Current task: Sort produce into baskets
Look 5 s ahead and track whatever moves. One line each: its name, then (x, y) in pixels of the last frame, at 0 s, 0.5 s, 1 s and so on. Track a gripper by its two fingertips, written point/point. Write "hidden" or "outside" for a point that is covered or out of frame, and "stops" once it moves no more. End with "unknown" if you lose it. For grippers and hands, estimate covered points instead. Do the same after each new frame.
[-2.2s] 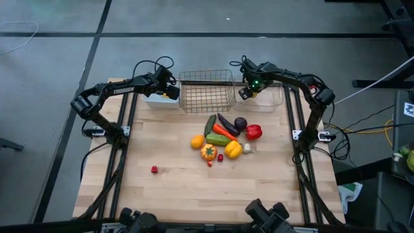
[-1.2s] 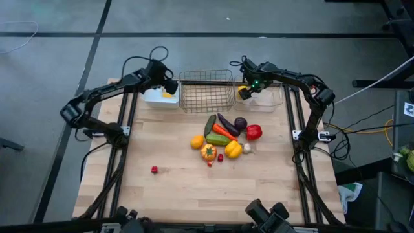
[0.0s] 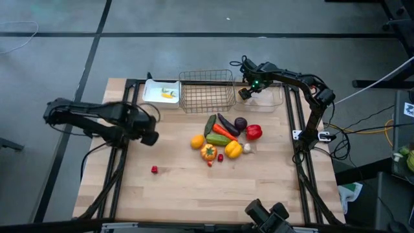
robot's left gripper: (139, 139)/(147, 142) (148, 160)/(155, 164) (150, 167)/(157, 172) (151, 168)/(158, 173) (153, 168)/(158, 172) (158, 163)/(162, 166) (169, 120)/(172, 123) (169, 91)/(173, 93) (169, 87)/(173, 88) (169, 89)/(174, 92) (168, 88)/(175, 92)
robot's right gripper: (247, 96)/(258, 90) (247, 96)/(258, 90) (247, 96)/(258, 90) (247, 96)/(258, 90) (247, 96)/(258, 90) (247, 96)/(258, 90) (247, 97)/(257, 91) (247, 96)/(257, 91) (251, 98)/(260, 91) (251, 91)/(261, 83) (244, 113)/(250, 101)

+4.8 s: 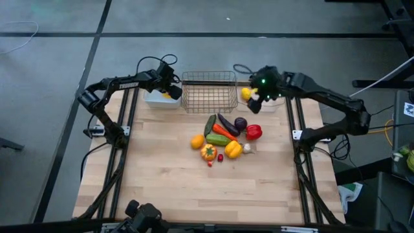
white garlic bulb: (247, 148) (247, 148) (247, 148) (247, 148) (247, 148) (247, 148) (247, 148) (247, 148) (246, 147) (242, 145) (237, 139)
robot's right gripper: (246, 102)/(254, 91) (244, 129)/(248, 116) (243, 141)/(245, 127) (245, 139)/(248, 125) (250, 138)/(251, 123) (250, 149)/(253, 136) (248, 152)/(252, 141) (247, 154)/(250, 143) (246, 153)/(250, 142) (245, 149)/(247, 143) (238, 145)/(239, 138)

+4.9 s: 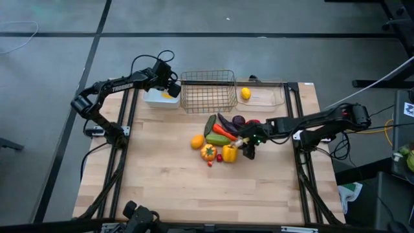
white garlic bulb: (239, 143) (231, 119) (227, 96) (225, 94) (225, 96) (225, 98) (223, 101) (220, 104) stops
robot's left gripper: (168, 84)/(175, 88) (168, 84)/(175, 88) (168, 84)/(175, 88) (168, 84)/(175, 88) (168, 84)/(175, 88) (168, 84)/(175, 88) (168, 84)/(175, 88) (168, 76)/(175, 80) (178, 89)/(183, 94) (186, 117)/(190, 124) (188, 127)/(193, 134)
robot's right gripper: (238, 147)/(240, 140) (228, 124)/(230, 115) (224, 96)/(228, 88) (222, 98)/(226, 91) (221, 100)/(225, 93) (222, 99)/(225, 92) (222, 99)/(228, 88) (219, 94)/(225, 84) (223, 88)/(229, 76) (235, 88)/(241, 75) (244, 107)/(248, 93)

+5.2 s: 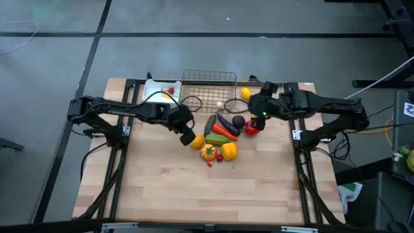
orange citrus fruit: (197, 141) (197, 141) (197, 141) (198, 141) (198, 140) (200, 135) (209, 119) (227, 96) (238, 87) (244, 88) (244, 90)
robot's left gripper: (190, 130)/(194, 136) (193, 135)/(197, 142) (193, 135)/(197, 142) (192, 135)/(198, 143) (195, 138)/(201, 146) (195, 138)/(199, 144) (206, 122)/(211, 128) (226, 92)/(230, 98) (241, 82)/(246, 89) (246, 84)/(250, 92) (244, 86)/(247, 95)
robot's right gripper: (249, 110)/(254, 96) (255, 118)/(261, 105) (254, 118)/(260, 106) (254, 118)/(260, 106) (254, 118)/(260, 106) (256, 119)/(262, 107) (256, 122)/(263, 111) (254, 115)/(263, 105) stops

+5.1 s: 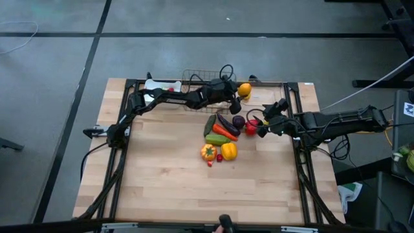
orange citrus fruit: (244, 90) (244, 89) (249, 96) (254, 102) (257, 103) stops
robot's left gripper: (243, 86)/(247, 95) (243, 85)/(247, 94) (243, 85)/(247, 94) (242, 82)/(248, 94) (245, 85)/(250, 97) (237, 79)/(241, 93) (209, 80)/(213, 92) (189, 90)/(192, 101) (187, 91)/(191, 102) (177, 97)/(180, 109) (164, 104)/(166, 115)
robot's right gripper: (254, 116)/(262, 106) (254, 116)/(262, 106) (254, 116)/(262, 106) (254, 116)/(262, 106) (254, 116)/(262, 106) (252, 123)/(259, 112) (247, 128)/(253, 117) (245, 129)/(250, 118) stops

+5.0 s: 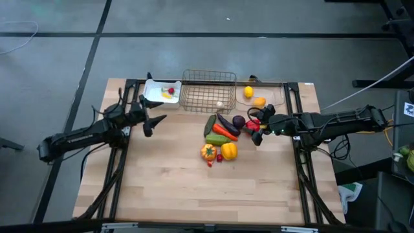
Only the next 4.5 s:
robot's right gripper: (242, 128)/(250, 115) (240, 122)/(248, 111) (226, 131)/(230, 120) (211, 146)/(212, 130) (211, 156)/(207, 140) (211, 159)/(206, 144) stops

